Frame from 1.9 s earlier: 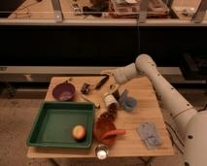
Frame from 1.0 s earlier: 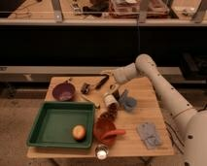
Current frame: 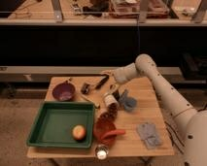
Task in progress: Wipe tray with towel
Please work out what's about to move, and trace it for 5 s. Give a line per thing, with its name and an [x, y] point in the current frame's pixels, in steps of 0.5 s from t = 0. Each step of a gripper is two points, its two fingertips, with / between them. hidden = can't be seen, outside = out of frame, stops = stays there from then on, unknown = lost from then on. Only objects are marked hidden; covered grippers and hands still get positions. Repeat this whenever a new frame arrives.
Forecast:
robot's right gripper: [107, 92]/[101, 74] [114, 92]/[100, 78] [130, 94]/[113, 82] [150, 106]/[130, 92] [165, 119]/[144, 100] [165, 119]/[144, 100] [159, 132]/[138, 113] [155, 156]/[136, 136] [154, 161]/[136, 141] [154, 161]/[136, 141] [153, 146]/[137, 128]

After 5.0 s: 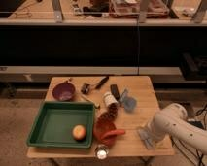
grey towel: [149, 135] [149, 135] [149, 136] [150, 137] [147, 134] [145, 129] [127, 118] [117, 116] [108, 117] [95, 119] [75, 124]
robot's right gripper: [153, 146]/[137, 128] [156, 138]/[142, 121] [156, 138]/[142, 122] [152, 134]/[146, 128] [150, 131]/[149, 130] [148, 124]/[147, 123] [132, 113]/[131, 112] [108, 112]/[107, 111] [108, 112]/[107, 111] [103, 112]/[102, 111] [77, 116]/[75, 115]

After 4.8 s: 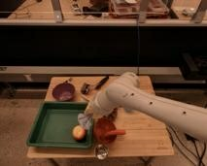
grey towel: [85, 120] [59, 129] [40, 139] [40, 140] [45, 137] [53, 132] [53, 133] [58, 133] [65, 126] [60, 120] [51, 120]
robot's right gripper: [89, 114]/[87, 113] [63, 120]/[61, 119] [41, 130]/[39, 130] [38, 133]/[36, 133] [45, 129]/[44, 129] [54, 122]/[53, 122] [54, 126]/[53, 126] [59, 126]/[57, 126] [67, 119]/[66, 119] [64, 113]/[63, 112] [51, 112]/[49, 112]

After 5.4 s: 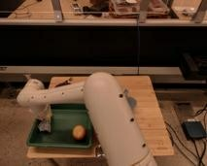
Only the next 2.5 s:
grey towel: [45, 126] [44, 140] [59, 138] [65, 126] [59, 119] [48, 124]
robot's right gripper: [45, 118]/[44, 118] [44, 134]/[42, 135] [59, 134]/[58, 133] [66, 119]/[65, 119] [62, 113]/[61, 113] [45, 117]/[44, 117]

